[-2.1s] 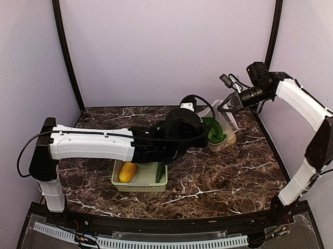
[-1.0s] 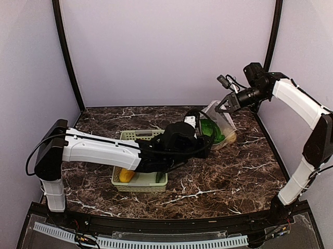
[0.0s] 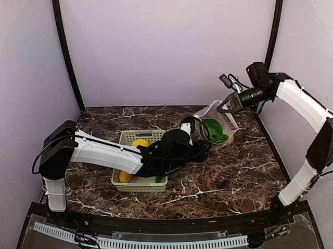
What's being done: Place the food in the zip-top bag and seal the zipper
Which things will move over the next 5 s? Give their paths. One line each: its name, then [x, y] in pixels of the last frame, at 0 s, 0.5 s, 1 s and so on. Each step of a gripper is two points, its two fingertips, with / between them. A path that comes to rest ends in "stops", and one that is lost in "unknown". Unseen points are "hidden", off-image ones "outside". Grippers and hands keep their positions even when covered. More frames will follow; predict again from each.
clear zip-top bag: [217, 126] [221, 126] [220, 126] [218, 132] [220, 144] [221, 130] [221, 119] [218, 130] [218, 132] stops
green leafy vegetable: [213, 131] [218, 133] [216, 134] [204, 135] [203, 138] [208, 124] [214, 118] [212, 138] [215, 142] stops
pale yellow round food: [227, 139] hidden hidden [235, 143] [235, 170] [233, 155] [232, 137] [235, 140] stops
robot's left gripper: [203, 145]/[211, 145] [213, 143]/[221, 142] [212, 143]/[218, 143] [193, 138]/[200, 137] [186, 135]/[201, 134] [173, 109]/[195, 110] [149, 126]/[173, 131] [129, 142]/[150, 151] [121, 157]/[138, 166] [125, 162]/[138, 170] [126, 165]/[136, 170]
robot's right gripper: [217, 110]/[218, 110] [217, 113]/[217, 113] [217, 114]/[217, 114] [211, 124]/[211, 124] [212, 122]/[212, 122] [229, 93]/[229, 93] [218, 112]/[218, 112] [216, 121]/[216, 120] [219, 120]/[219, 120] stops

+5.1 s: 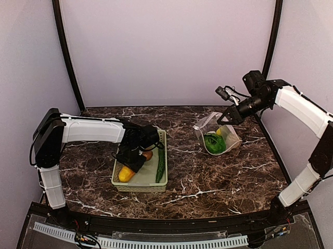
green leafy vegetable: [214, 144] [215, 142] [214, 139] [210, 139] [209, 142] hidden hidden [207, 140] stops
yellow-orange mango: [127, 171] [130, 165] [167, 124] [209, 100] [222, 106] [224, 120] [224, 125] [223, 128] [221, 127] [221, 131] [220, 134]
pale yellow round food: [233, 142] [234, 142] [230, 149] [226, 154] [225, 155] [224, 156] [224, 156] stops
robot's left gripper: [127, 164]/[136, 170] [129, 157]/[139, 162] [156, 106]/[167, 110] [215, 88]/[227, 97] [219, 93]/[232, 101] [220, 114]/[232, 121] [217, 117]/[234, 128] [193, 92]/[211, 96] [202, 123]/[214, 123] [202, 125]/[203, 125] [199, 124]/[200, 124]
robot's right gripper: [218, 123]/[218, 122] [219, 121]/[219, 121] [222, 113]/[222, 113] [219, 113]/[219, 113] [218, 112]/[218, 112] [218, 111]/[218, 111] [218, 111]/[218, 111] [219, 110]/[219, 110] [218, 108]/[218, 108] [219, 114]/[222, 112] [227, 120]/[233, 115]

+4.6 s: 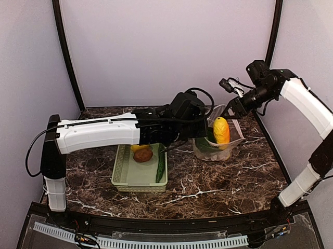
clear zip-top bag: [217, 134] [216, 136] [217, 117] [229, 110] [228, 116] [225, 119] [227, 121] [225, 129] [224, 131] stops
green leafy vegetable: [207, 141] [206, 141] [214, 119] [227, 117] [226, 127] [224, 130] [227, 132] [225, 140] [223, 142] stops
yellow-orange mango: [222, 133] [220, 134] [231, 107] [240, 109] [231, 121] [230, 133] [232, 133] [227, 130] stops
pale yellow round food: [223, 154] [222, 154] [214, 143] [239, 132] hidden [240, 142] [240, 138] [239, 136] [239, 138] stops
robot's left gripper: [203, 124]/[203, 124] [199, 124]/[199, 124] [206, 100]/[206, 100] [207, 108]/[207, 108] [207, 113]/[207, 113] [194, 117]/[207, 119] [152, 132]/[169, 140] [131, 138]/[151, 150] [128, 136]/[144, 147] [132, 150]/[148, 161] [140, 152]/[152, 161]
robot's right gripper: [222, 117]/[226, 114] [229, 122]/[234, 117] [241, 93]/[241, 93] [242, 94]/[242, 94] [235, 110]/[235, 110] [238, 93]/[238, 93] [241, 85]/[241, 85] [235, 109]/[235, 109] [235, 113]/[235, 113] [234, 116]/[234, 116] [234, 117]/[234, 117]

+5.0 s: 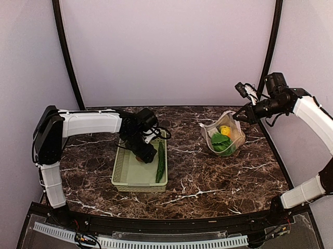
clear zip-top bag: [224, 134] [224, 134] [224, 134] [224, 135] [223, 135] [223, 134] [222, 135] [222, 137] [221, 138] [220, 140] [219, 141]
green leafy vegetable: [223, 144] [223, 144] [223, 144] [223, 144] [222, 144] [222, 144] [221, 146] [220, 149] [220, 151] [217, 152] [214, 153]
yellow-orange mango: [226, 132] [226, 132] [226, 132] [226, 132] [226, 133] [226, 133] [225, 136] [224, 139] [223, 142] [223, 145] [224, 148]
brown potato: [144, 156] [146, 156] [147, 155] [147, 155] [153, 149] [177, 130] [194, 127] [211, 124] [228, 121] hidden hidden
pale yellow round food: [238, 139] [238, 139] [238, 139] [238, 139] [238, 139] [238, 139] [237, 144] [236, 148] [234, 153] [233, 155] [231, 157]
robot's left gripper: [139, 152]/[151, 161] [141, 151]/[153, 162] [144, 149]/[155, 158] [147, 149]/[155, 156] [145, 148]/[153, 154] [174, 125]/[183, 133] [208, 108]/[217, 118] [221, 117]/[228, 128] [224, 115]/[231, 126] [215, 122]/[225, 135] [216, 114]/[230, 131]

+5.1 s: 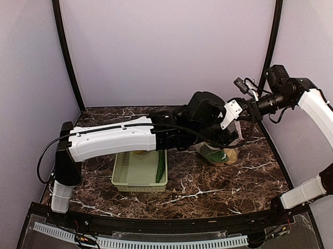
robot's left gripper: [223, 114]/[237, 134] [203, 102]/[222, 123] [161, 113]/[177, 122] [146, 130]/[159, 132] [150, 142]/[160, 144] [154, 147]/[162, 148] [157, 148]/[165, 149] [160, 148]/[164, 149] [159, 144]/[163, 144] [158, 145]/[166, 146] [161, 149]/[165, 150]
robot's right gripper: [233, 117]/[233, 117] [234, 117]/[234, 117] [235, 117]/[235, 117] [234, 119]/[234, 119] [235, 120]/[235, 120] [235, 121]/[235, 121] [236, 122]/[236, 122] stops

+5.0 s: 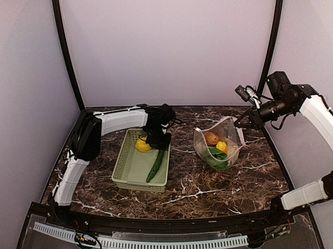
green cucumber: [157, 163] [155, 153] [170, 119] [197, 111] [209, 117] [221, 124] [217, 131] [219, 136] [223, 139] stops
robot's left gripper: [161, 149]/[165, 150] [158, 139]/[162, 139] [174, 95]/[179, 95] [204, 83]/[208, 87] [230, 93]/[234, 98] [235, 106]/[238, 111] [230, 120]/[233, 125] [224, 117]/[231, 131] [227, 99]/[242, 116] [197, 122]/[209, 123] [201, 133]/[204, 132]
robot's right gripper: [235, 124]/[235, 124] [234, 123]/[234, 123] [234, 121]/[234, 121] [233, 121]/[233, 121] [233, 122]/[233, 122] [233, 123]/[233, 123] [234, 122]/[234, 122] [234, 122]/[234, 122] [234, 120]/[234, 120] [233, 114]/[233, 114] [233, 115]/[233, 115]

